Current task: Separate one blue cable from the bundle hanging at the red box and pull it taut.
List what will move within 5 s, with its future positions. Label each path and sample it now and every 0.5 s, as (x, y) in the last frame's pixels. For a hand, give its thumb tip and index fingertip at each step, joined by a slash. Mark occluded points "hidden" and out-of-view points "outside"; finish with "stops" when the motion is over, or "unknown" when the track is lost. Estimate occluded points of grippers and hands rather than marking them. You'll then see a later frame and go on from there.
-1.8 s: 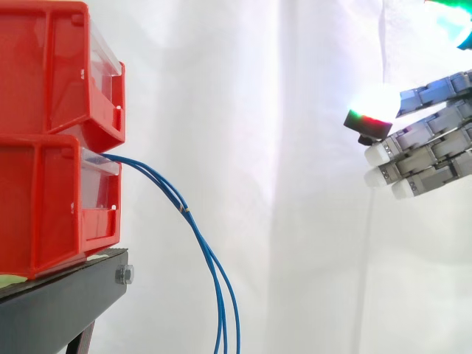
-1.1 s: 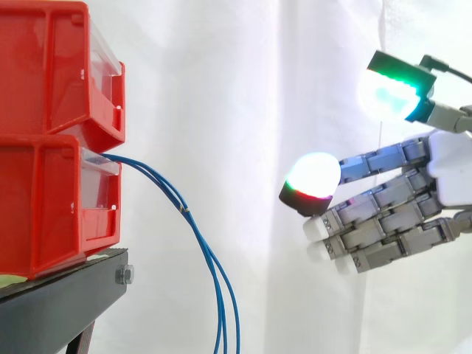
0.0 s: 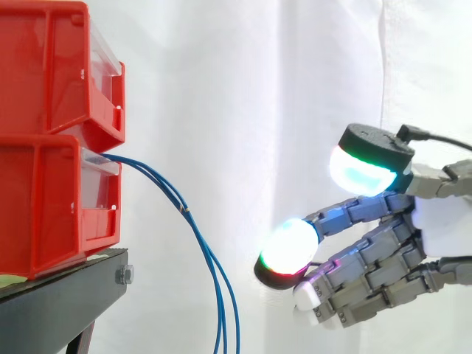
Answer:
blue cable bundle: (195, 229) (195, 229) (195, 229) (195, 229) (197, 229) (203, 226) (214, 216) (221, 201) (231, 194) (240, 192) (243, 191)
five-fingered robot hand: (348, 184)/(288, 240) (302, 216)/(251, 283) (249, 230)/(199, 292) (232, 214)/(180, 268) (227, 209)/(177, 250) (221, 203)/(176, 232) (219, 182)/(175, 207) (218, 172)/(181, 187) (220, 170)/(194, 182) (222, 166)/(203, 181) (221, 162)/(204, 180)

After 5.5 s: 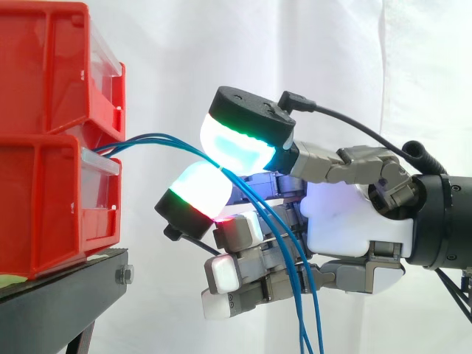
blue cable bundle: (246, 190) (260, 178) (275, 163) (284, 151) (289, 149) (292, 145) (290, 143) (287, 143) (286, 146) (285, 149) (284, 145)
five-fingered robot hand: (221, 159)/(206, 179) (224, 139)/(211, 166) (230, 129)/(220, 150) (249, 122)/(230, 137) (243, 114)/(238, 136) (245, 111)/(243, 133) (244, 90)/(236, 130) (244, 101)/(239, 133) (246, 108)/(243, 138) (249, 105)/(243, 141) (260, 129)/(243, 139)

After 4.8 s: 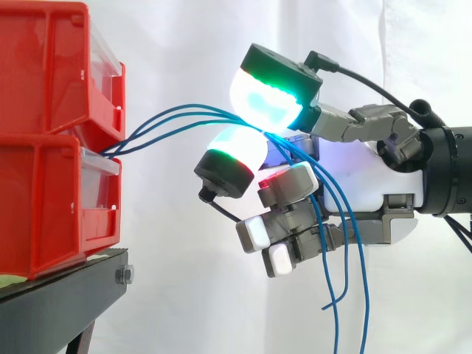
blue cable bundle: (282, 144) (286, 146) (288, 142) (283, 151) (278, 164) (275, 169) (278, 162) (281, 156) (283, 152) (284, 149) (286, 147)
five-fingered robot hand: (250, 120)/(243, 139) (274, 142)/(243, 138) (250, 100)/(243, 133) (254, 128)/(249, 144) (265, 149)/(259, 165) (268, 149)/(261, 176) (267, 144)/(263, 166) (267, 140)/(265, 157) (267, 134)/(261, 151) (267, 128)/(256, 144) (265, 124)/(253, 140)

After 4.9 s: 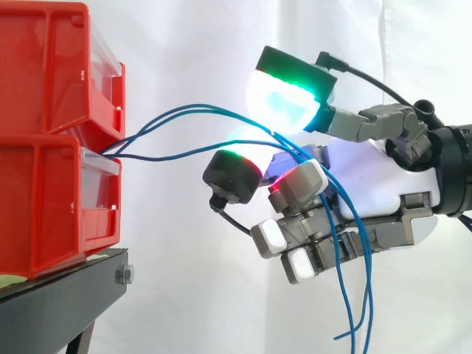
blue cable bundle: (285, 146) (287, 149) (289, 152) (294, 153) (267, 180) (264, 181) (262, 180) (262, 178) (265, 182) (270, 187) (277, 172)
five-fingered robot hand: (267, 123)/(252, 139) (260, 129)/(254, 142) (275, 136)/(256, 143) (267, 129)/(257, 144) (243, 142)/(240, 178) (244, 160)/(237, 177) (253, 166)/(235, 174) (259, 161)/(235, 173) (248, 159)/(239, 178) (255, 169)/(245, 181) (265, 155)/(256, 169)

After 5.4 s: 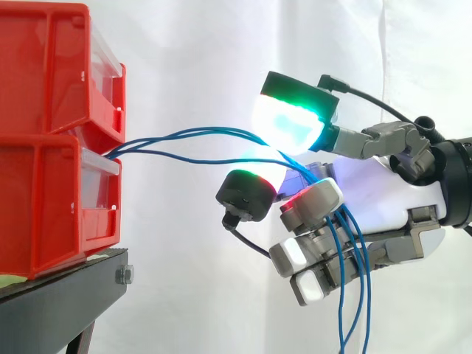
blue cable bundle: (283, 159) (280, 169) (282, 169) (279, 166) (280, 168) (281, 169) (280, 167) (278, 169) (277, 168) (281, 169) (282, 170)
five-fingered robot hand: (274, 143)/(265, 159) (264, 139)/(259, 165) (264, 151)/(262, 167) (265, 149)/(260, 166) (269, 152)/(260, 167) (274, 154)/(260, 168) (268, 148)/(260, 167) (257, 148)/(259, 167) (262, 152)/(259, 167) (266, 150)/(259, 166) (271, 151)/(258, 167)

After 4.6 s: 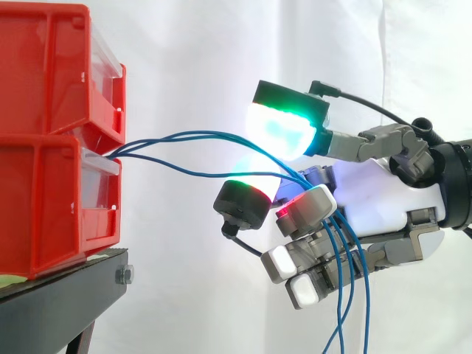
five-fingered robot hand: (266, 150)/(259, 166) (272, 151)/(257, 167) (271, 150)/(256, 168) (271, 152)/(256, 168) (265, 154)/(256, 169) (269, 156)/(257, 170) (278, 163)/(258, 170) (260, 148)/(257, 166) (261, 145)/(256, 167) (269, 154)/(255, 166) (273, 151)/(254, 161)

